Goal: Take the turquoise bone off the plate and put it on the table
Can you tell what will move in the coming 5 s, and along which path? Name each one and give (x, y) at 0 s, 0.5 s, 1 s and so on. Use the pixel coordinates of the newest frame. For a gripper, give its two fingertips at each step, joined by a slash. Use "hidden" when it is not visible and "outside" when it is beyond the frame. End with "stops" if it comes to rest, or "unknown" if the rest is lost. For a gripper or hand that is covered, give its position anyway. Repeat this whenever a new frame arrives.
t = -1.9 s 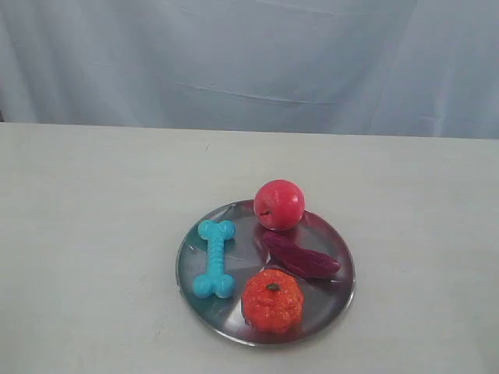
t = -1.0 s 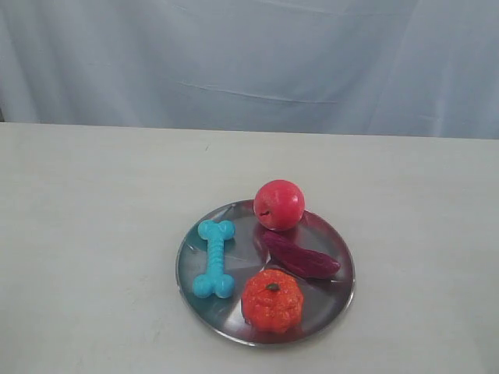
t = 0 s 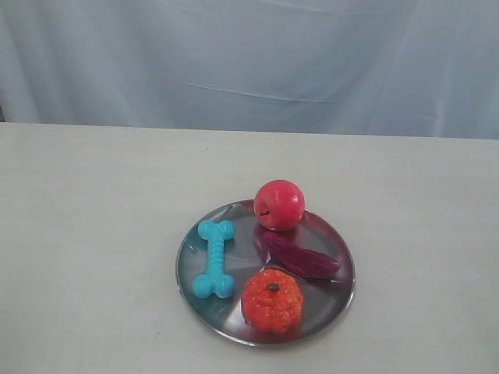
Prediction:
turquoise toy bone: (214, 259) (214, 259) (214, 259) (214, 259) (214, 259) (214, 259) (214, 259) (214, 259) (214, 259) (229, 213) (286, 164)
robot's right gripper: outside (463, 185)/(463, 185) (260, 191)/(260, 191) (213, 222)/(213, 222) (200, 230)/(227, 223) (186, 238)/(230, 228) (195, 257)/(237, 248) (194, 258)/(235, 251) (203, 255)/(223, 252) (204, 229)/(226, 226) (268, 153)/(294, 150)

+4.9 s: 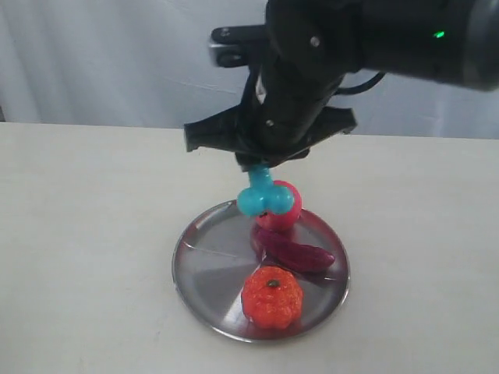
turquoise toy bone: (259, 168) (392, 148) (423, 236) (400, 245) (384, 252) (379, 255) (375, 258) stops
robot's right gripper: (243, 164)/(268, 161) (375, 146)/(403, 142) (409, 230)/(433, 229) (381, 246)/(402, 245) (372, 247)/(392, 246) (362, 250)/(381, 248) (361, 256)/(381, 254) (356, 237)/(396, 234) (443, 164)/(481, 163) (477, 248)/(477, 248) (484, 232)/(484, 232)

